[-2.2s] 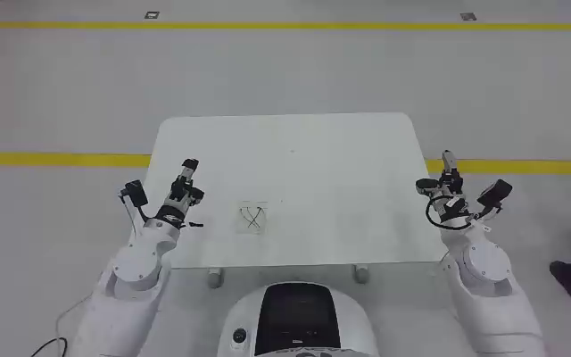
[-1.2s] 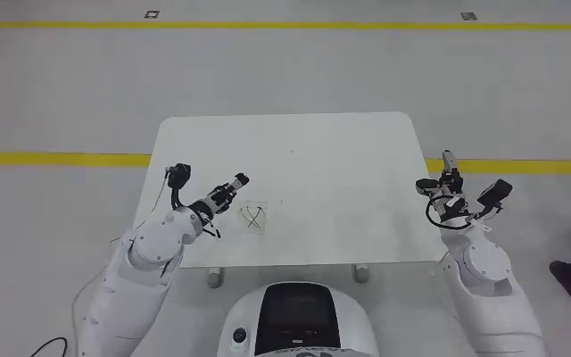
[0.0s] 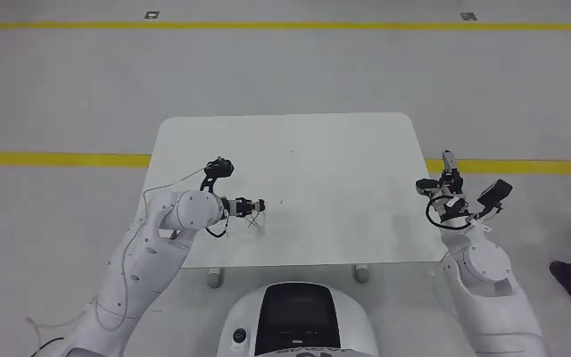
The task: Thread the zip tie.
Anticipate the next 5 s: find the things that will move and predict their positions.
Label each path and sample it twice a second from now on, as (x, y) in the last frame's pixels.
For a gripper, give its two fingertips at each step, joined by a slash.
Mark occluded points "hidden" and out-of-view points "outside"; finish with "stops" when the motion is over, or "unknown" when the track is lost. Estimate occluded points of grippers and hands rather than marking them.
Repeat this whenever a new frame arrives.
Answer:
robot's left gripper: (222, 207)/(265, 205) (220, 207)/(264, 216) (220, 209)/(265, 217) (233, 198)/(276, 210) (230, 197)/(273, 208) (226, 202)/(269, 215) (227, 210)/(270, 223) (247, 216)/(252, 217) stops

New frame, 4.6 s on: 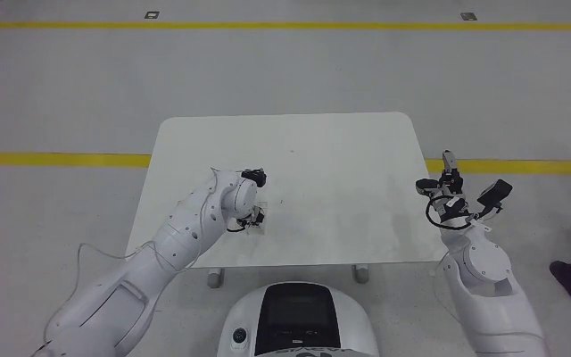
black zip tie: (254, 217) (254, 216) (253, 214) (247, 208) (251, 212) (250, 211) (249, 203) (249, 195) (239, 189) (239, 193) (240, 174)
robot's left gripper: (246, 217)/(259, 222) (251, 219)/(254, 220) (250, 214)/(251, 214) (245, 213)/(245, 213) (249, 219)/(249, 219) (249, 218)/(249, 218) (250, 209)/(250, 209) (248, 202)/(248, 202) (239, 197)/(239, 196) (238, 200)/(238, 200) (241, 188)/(241, 188)

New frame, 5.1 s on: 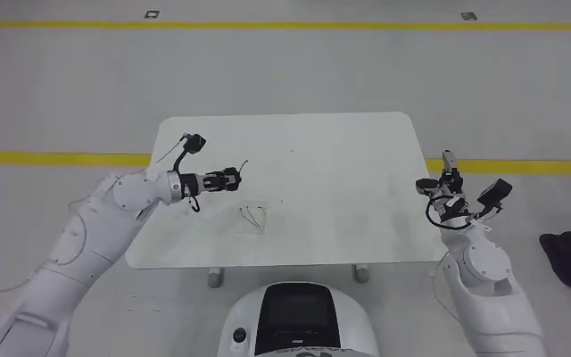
black zip tie: (240, 170) (234, 176) (231, 180) (225, 176) (222, 175) (222, 175) (222, 175) (223, 176) (226, 178) (228, 181) (226, 186)
robot's left gripper: (241, 178)/(241, 178) (235, 181)/(235, 181) (231, 182)/(232, 183) (219, 175)/(219, 176) (219, 175)/(219, 176) (219, 175)/(219, 176) (219, 175)/(219, 176) (219, 175)/(219, 176) (219, 175)/(219, 176) (226, 182)/(226, 183) (220, 183)/(221, 183)
robot's right gripper: (449, 149)/(422, 180) (449, 149)/(422, 180) (449, 149)/(422, 180) (449, 149)/(422, 180) (449, 149)/(422, 180) (443, 147)/(418, 178) (372, 148)/(370, 176) (350, 149)/(353, 174) (280, 168)/(302, 182) (267, 178)/(284, 195) (259, 175)/(272, 198)

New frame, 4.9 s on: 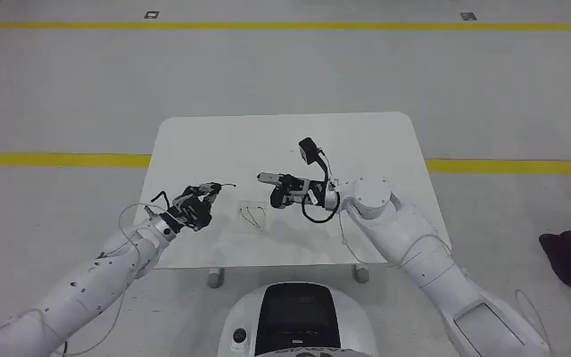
black zip tie: (224, 185) (233, 190) (240, 192) (243, 191) (244, 189) (244, 189) (244, 189) (244, 189) (248, 189) (253, 187) (256, 187)
robot's left gripper: (220, 184)/(220, 184) (232, 189)/(232, 190) (239, 190)/(239, 190) (240, 188)/(241, 188) (240, 188)/(241, 188) (240, 188)/(241, 188) (240, 188)/(241, 188) (240, 188)/(241, 188) (237, 182)/(244, 193) (220, 170)/(249, 211) (211, 165)/(244, 206)
robot's right gripper: (259, 175)/(272, 198) (256, 172)/(264, 204) (254, 177)/(262, 208) (252, 182)/(256, 204) (249, 193)/(249, 195) (250, 189)/(250, 195) (251, 189)/(251, 191) (251, 189)/(251, 189) (253, 189)/(253, 189) (262, 185)/(262, 186) (265, 183)/(265, 184)

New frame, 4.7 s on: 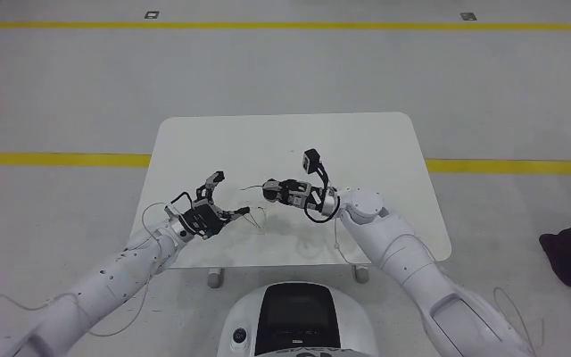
black zip tie: (254, 187) (257, 187) (260, 188) (262, 188) (262, 188) (262, 188) (262, 188) (262, 187) (251, 200) (248, 210) (246, 215)
robot's left gripper: (220, 170)/(249, 211) (200, 162)/(236, 201) (200, 153)/(234, 191) (209, 160)/(240, 185) (217, 169)/(247, 188) (226, 186)/(244, 179) (227, 209)/(220, 186) (231, 213)/(225, 191) (245, 215)/(231, 190) (241, 215)/(232, 192) (247, 221)/(240, 201)
robot's right gripper: (262, 185)/(262, 186) (269, 182)/(268, 182) (270, 184)/(270, 185) (268, 188)/(268, 189) (268, 188)/(268, 189) (268, 188)/(268, 189) (268, 188)/(268, 189) (268, 187)/(268, 187) (257, 205)/(257, 205) (258, 209)/(258, 210) (255, 215)/(255, 216)

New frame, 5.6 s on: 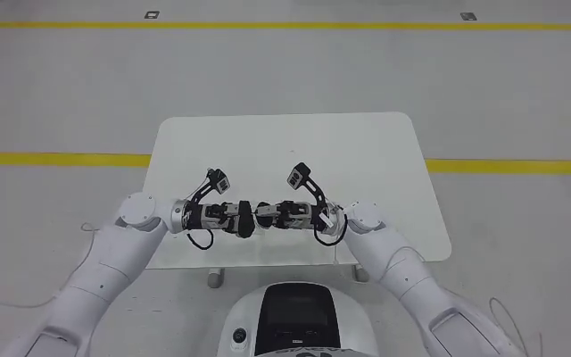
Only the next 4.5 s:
robot's left gripper: (254, 227)/(249, 207) (256, 224)/(250, 209) (256, 221)/(253, 211) (257, 218)/(257, 213) (258, 217)/(257, 215) (258, 216)/(258, 216) (256, 215)/(256, 215) (265, 218)/(265, 218) (250, 213)/(250, 213) (247, 211)/(247, 210)
robot's right gripper: (255, 212)/(255, 213) (255, 214)/(254, 215) (255, 216)/(255, 217) (257, 217)/(257, 218) (259, 215)/(259, 216) (259, 215)/(259, 215) (264, 207)/(262, 222) (271, 202)/(266, 227) (276, 204)/(268, 225) (269, 198)/(264, 218)

